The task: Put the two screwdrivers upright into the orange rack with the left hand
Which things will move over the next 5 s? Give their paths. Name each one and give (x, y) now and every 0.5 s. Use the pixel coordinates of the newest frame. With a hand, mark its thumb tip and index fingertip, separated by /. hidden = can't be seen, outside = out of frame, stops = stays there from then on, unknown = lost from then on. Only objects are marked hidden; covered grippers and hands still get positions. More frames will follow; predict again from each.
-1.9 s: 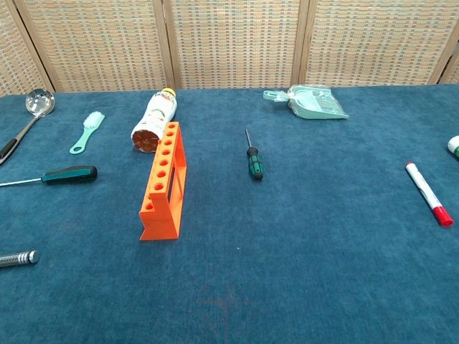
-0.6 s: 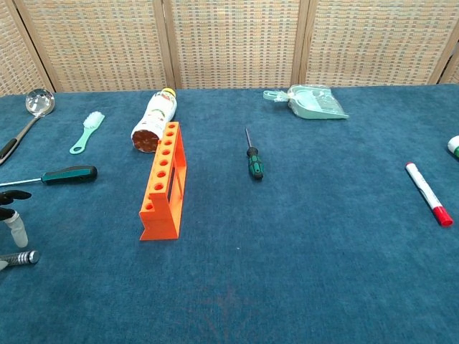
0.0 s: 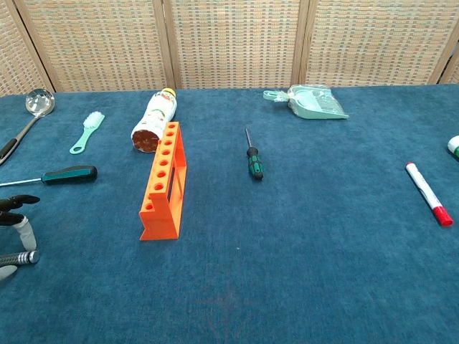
black screwdriver with silver cap: (17, 259) (15, 256) (19, 193) (74, 86) (125, 82) (144, 97) (154, 113) (151, 132) (151, 153) (155, 162) (158, 164)
left robot hand: (15, 268)/(32, 249) (16, 264)/(24, 249) (28, 191)/(38, 176) (74, 69)/(88, 56) (124, 59)/(137, 50) (144, 75)/(155, 66) (155, 91)/(166, 82) (152, 114)/(162, 104) (151, 139)/(160, 128) (157, 151)/(165, 140) (160, 153)/(171, 142)

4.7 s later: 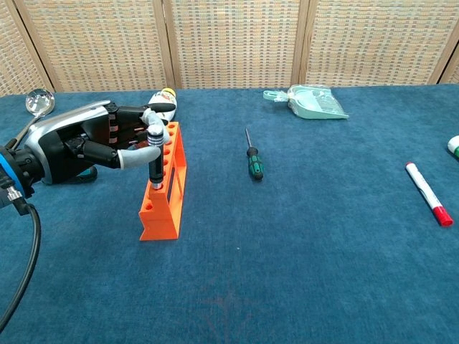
left robot hand: (158, 152)/(167, 141) (161, 154)/(173, 143) (135, 141)/(161, 83) (84, 79)/(149, 93) (90, 63)/(150, 104) (112, 75)/(164, 116) (112, 82)/(162, 124) (96, 72)/(148, 116) (66, 133)/(95, 80) (49, 172)/(67, 136) (64, 179)/(72, 154)

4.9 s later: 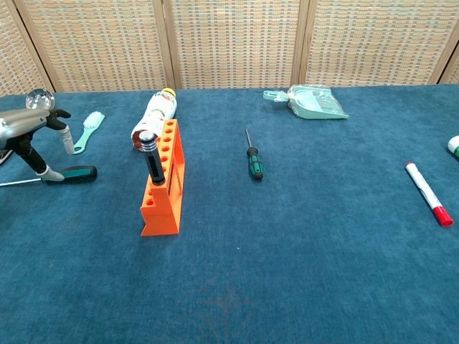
large teal and black screwdriver: (59, 176) (59, 176) (59, 176) (61, 168) (75, 90) (92, 32) (128, 47) (140, 52) (146, 53) (150, 64) (155, 97)
left robot hand: (62, 178)/(71, 153) (72, 183)/(78, 160) (77, 186)/(82, 166) (79, 173)/(82, 154) (73, 85)/(77, 67) (74, 0)/(80, 0) (126, 24)/(125, 4) (138, 32)/(133, 10) (147, 36)/(141, 14) (152, 50)/(146, 28) (156, 86)/(150, 64)

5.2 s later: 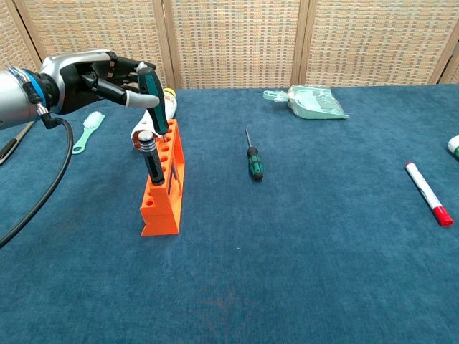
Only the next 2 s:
large teal and black screwdriver: (157, 111) (157, 118) (163, 119) stops
left robot hand: (158, 102)/(151, 80) (157, 110)/(152, 86) (158, 110)/(162, 86) (105, 91)/(120, 46) (34, 75)/(49, 0)

